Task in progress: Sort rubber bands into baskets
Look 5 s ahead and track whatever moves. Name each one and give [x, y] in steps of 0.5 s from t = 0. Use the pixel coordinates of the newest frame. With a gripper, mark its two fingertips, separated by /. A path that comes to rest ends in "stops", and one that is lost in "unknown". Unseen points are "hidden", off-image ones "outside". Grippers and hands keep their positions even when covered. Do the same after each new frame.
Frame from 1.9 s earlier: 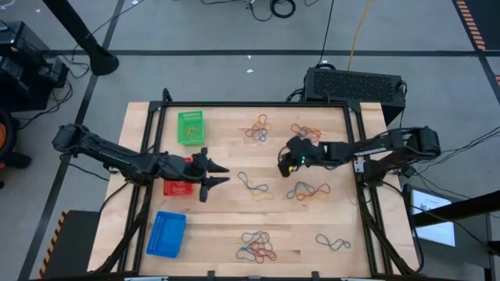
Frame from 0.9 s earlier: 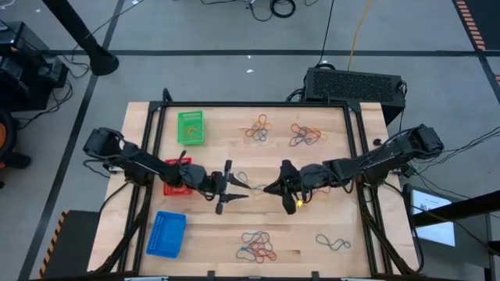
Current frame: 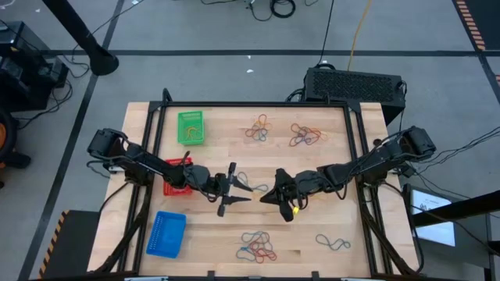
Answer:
yellow rubber band: [259, 201] [258, 200] [257, 199] [257, 199] [257, 198] [249, 183] hidden hidden hidden [191, 132] [191, 132]
robot's left gripper: [253, 191]/[251, 199] [257, 188]/[255, 197] [259, 189]/[258, 197] [258, 193]/[257, 200] [257, 196]/[257, 196] [251, 180]/[251, 181] [211, 126]/[211, 126] [185, 111]/[185, 111] [186, 115]/[186, 115] [183, 115]/[187, 119] [191, 124]/[196, 129]
robot's right gripper: [261, 200]/[261, 200] [259, 200]/[259, 200] [259, 201]/[259, 201] [259, 201]/[259, 201] [259, 201]/[259, 201] [264, 201]/[263, 196] [267, 200]/[266, 194] stops

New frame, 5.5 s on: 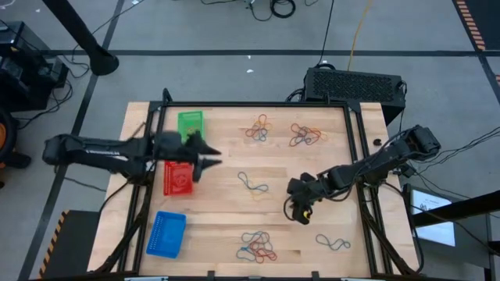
robot's left gripper: [222, 154]/[222, 162] [239, 182]/[238, 192] [239, 183]/[238, 193] [239, 184]/[238, 193] [239, 181]/[239, 190] [240, 180]/[239, 190] [245, 191]/[242, 200] [260, 204]/[257, 213] [267, 209]/[263, 218] stops
robot's right gripper: [291, 207]/[292, 202] [309, 208]/[311, 203] [313, 202]/[314, 197] [315, 199]/[315, 194] [313, 199]/[313, 199] [295, 203]/[295, 203] [281, 206]/[281, 206] [273, 210]/[273, 210] [268, 214]/[268, 214] [269, 218]/[269, 218] [268, 214]/[268, 214]

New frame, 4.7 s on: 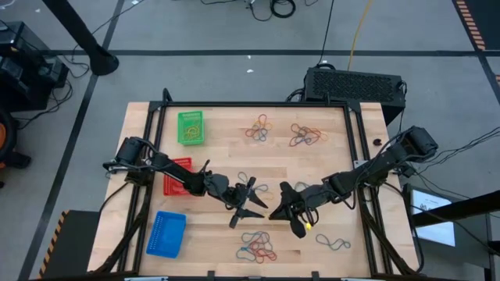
yellow rubber band: [267, 217] [266, 213] [266, 212] hidden hidden hidden [191, 131] hidden hidden hidden [191, 131]
robot's left gripper: [267, 208]/[264, 217] [267, 208]/[264, 217] [266, 208]/[266, 209] [260, 199]/[260, 199] [221, 146]/[221, 146] [188, 120]/[188, 120] [185, 120]/[187, 122] [188, 121]/[192, 124] [225, 151]/[227, 156] [235, 165]/[235, 171] [235, 175]/[235, 181]
robot's right gripper: [269, 217]/[269, 217] [268, 214]/[268, 214] [268, 214]/[268, 214] [270, 213]/[269, 208] [272, 213]/[271, 207] [271, 210]/[270, 204] [271, 210]/[271, 204] [272, 210]/[271, 204] [269, 195]/[269, 190] [289, 153]/[291, 150] [320, 134]/[322, 132]

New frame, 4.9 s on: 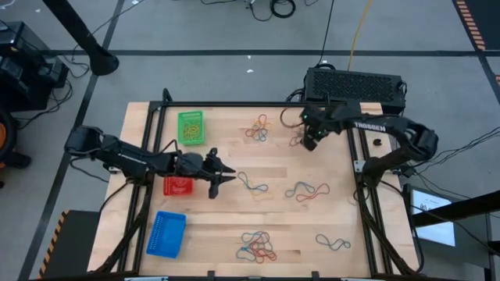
yellow rubber band: hidden [316, 135] [316, 135] [315, 134] [313, 132] hidden hidden hidden hidden [259, 199] [259, 199]
robot's left gripper: [235, 172]/[236, 178] [236, 181]/[235, 187] [236, 180]/[235, 186] [236, 180]/[235, 187] [236, 180]/[236, 187] [236, 181]/[235, 187] [236, 181]/[235, 187] [242, 187]/[241, 193] [254, 188]/[251, 204] [262, 194]/[259, 211] [262, 199]/[261, 206]
robot's right gripper: [315, 134]/[316, 132] [323, 134]/[326, 131] [323, 139]/[326, 135] [326, 134]/[326, 134] [320, 129]/[320, 129] [304, 133]/[304, 133] [285, 145]/[285, 145] [272, 170]/[272, 170] [263, 195]/[263, 195] [261, 198]/[261, 198] [261, 198]/[261, 198]

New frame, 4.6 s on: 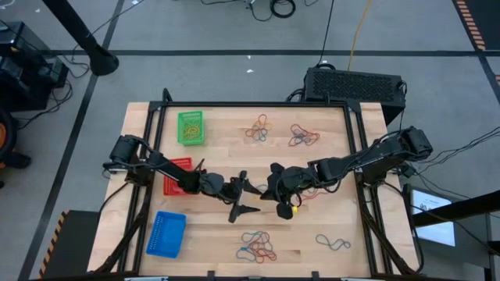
yellow rubber band: [259, 199] [259, 198] [259, 198] [237, 171] hidden hidden [189, 133] [189, 133] hidden [191, 133] [191, 133]
robot's left gripper: [263, 195]/[260, 210] [261, 201]/[261, 204] [261, 202]/[261, 203] [240, 169]/[240, 169] [196, 124]/[196, 124] [183, 112]/[183, 112] [185, 109]/[185, 110] [184, 112]/[189, 115] [206, 133]/[210, 138] [230, 174]/[230, 182] [231, 179]/[230, 187]
robot's right gripper: [261, 198]/[261, 198] [261, 198]/[261, 198] [263, 200]/[262, 193] [272, 198]/[270, 188] [269, 189]/[269, 179] [269, 189]/[269, 179] [269, 189]/[268, 179] [269, 189]/[268, 179] [271, 184]/[272, 176] [271, 195]/[271, 187] [266, 199]/[266, 192]

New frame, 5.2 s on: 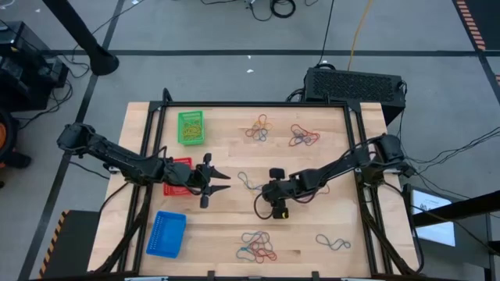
yellow rubber band: [261, 193] [261, 193] [259, 192] [255, 195] [253, 197] [253, 197] [252, 197] [245, 188] [221, 149] hidden [194, 128]
robot's left gripper: [231, 179]/[230, 187] [231, 179]/[230, 187] [231, 179]/[230, 187] [237, 188]/[235, 196] [248, 190]/[246, 203] [254, 191]/[252, 205] [253, 199]/[253, 199] [248, 190]/[248, 190] [215, 131]/[215, 131] [192, 116]/[192, 116] [188, 116]/[190, 117]
robot's right gripper: [267, 200]/[266, 193] [267, 198]/[267, 197] [264, 198]/[264, 198] [255, 196]/[255, 196] [253, 195]/[253, 195] [253, 195]/[253, 195] [253, 195]/[253, 195] [255, 196]/[254, 189] [259, 190]/[258, 183] stops

